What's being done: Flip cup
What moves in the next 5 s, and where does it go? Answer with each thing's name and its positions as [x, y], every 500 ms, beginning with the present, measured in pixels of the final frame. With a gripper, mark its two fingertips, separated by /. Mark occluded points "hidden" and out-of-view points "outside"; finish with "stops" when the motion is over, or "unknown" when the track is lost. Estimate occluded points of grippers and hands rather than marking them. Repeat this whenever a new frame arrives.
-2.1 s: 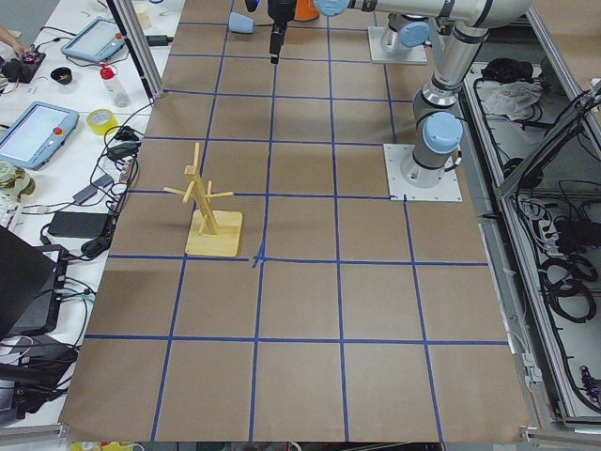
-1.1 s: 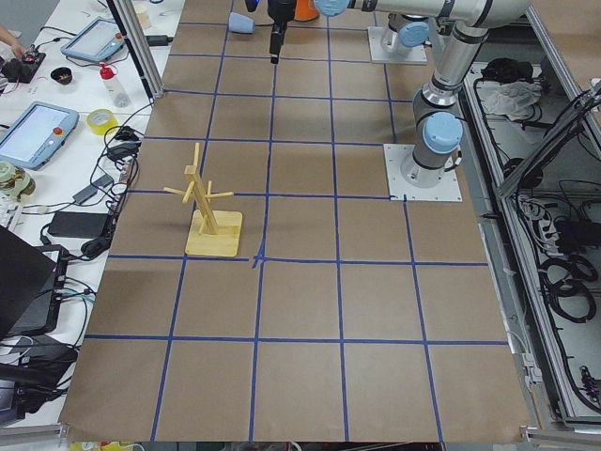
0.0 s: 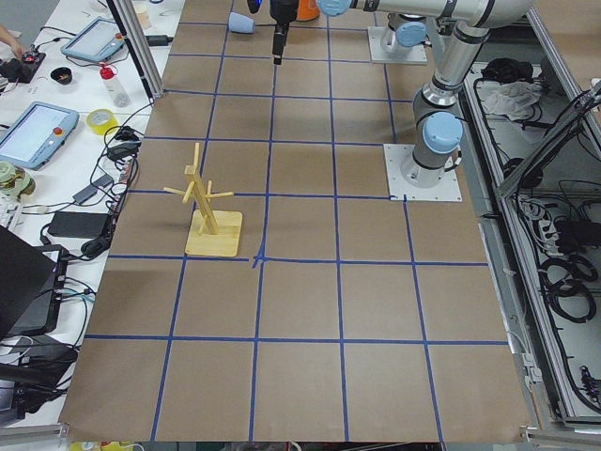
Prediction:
light blue cup: [240, 23] [240, 23] [240, 23] [240, 23] [240, 23] [240, 23] [239, 20] [237, 16] [235, 34] [233, 57] [241, 80]
robot's right gripper: outside outside outside [248, 17]/[253, 5] [245, 27]/[250, 15] [241, 30]/[246, 18] [241, 32]/[246, 20] [239, 27]/[243, 17] [235, 33]/[233, 22] [240, 62]/[229, 52] [252, 84]/[235, 79]

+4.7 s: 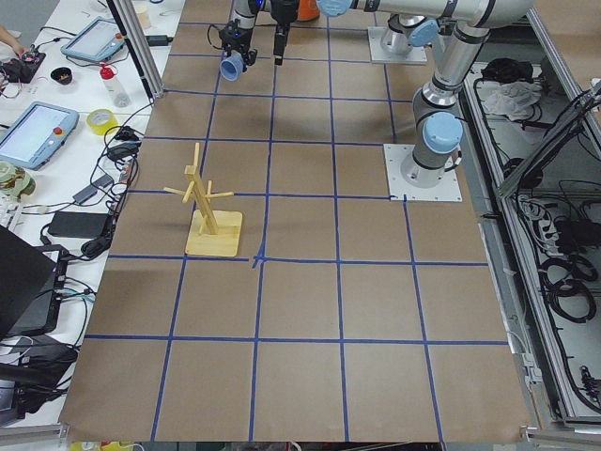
light blue cup: [232, 66] [247, 90] [252, 98] [254, 104] [255, 108] stops
robot's left gripper: [278, 66]/[282, 48] [278, 66]/[282, 48] [278, 66]/[282, 48] [278, 66]/[282, 48] [278, 66]/[282, 48] [278, 66]/[282, 49] [278, 68]/[282, 50] [270, 90]/[273, 67] [262, 108]/[263, 85] [257, 109]/[257, 85] [256, 114]/[256, 90]
robot's right gripper: [244, 72]/[230, 63] [258, 92]/[240, 88] [265, 105]/[247, 103] [266, 107]/[248, 105] [267, 106]/[247, 104] [266, 97]/[244, 93] [260, 65]/[243, 53] [263, 19]/[257, 6] outside outside outside

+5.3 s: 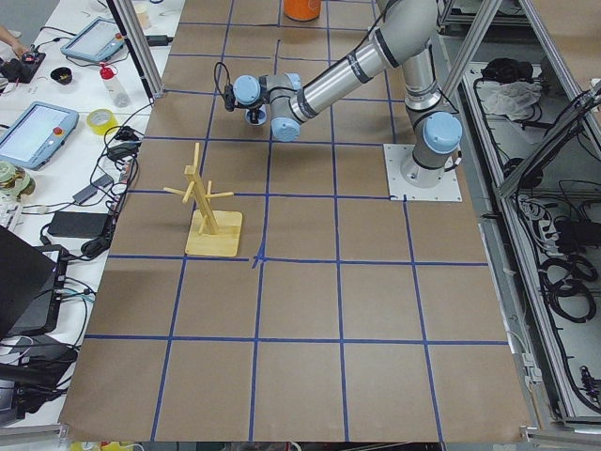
light blue cup: [255, 110] [255, 110] [253, 106] [248, 107] [239, 114] [233, 122] [229, 135] [226, 148] [224, 154] stops
robot's left gripper: [256, 116]/[256, 92] [256, 110]/[254, 90] [252, 101]/[252, 94] [249, 92]/[249, 91] [237, 85]/[237, 84] [231, 118]/[231, 117] [225, 134]/[225, 134] [226, 142]/[226, 141] [223, 144]/[227, 134] [236, 111]/[242, 95] [263, 78]/[267, 61]

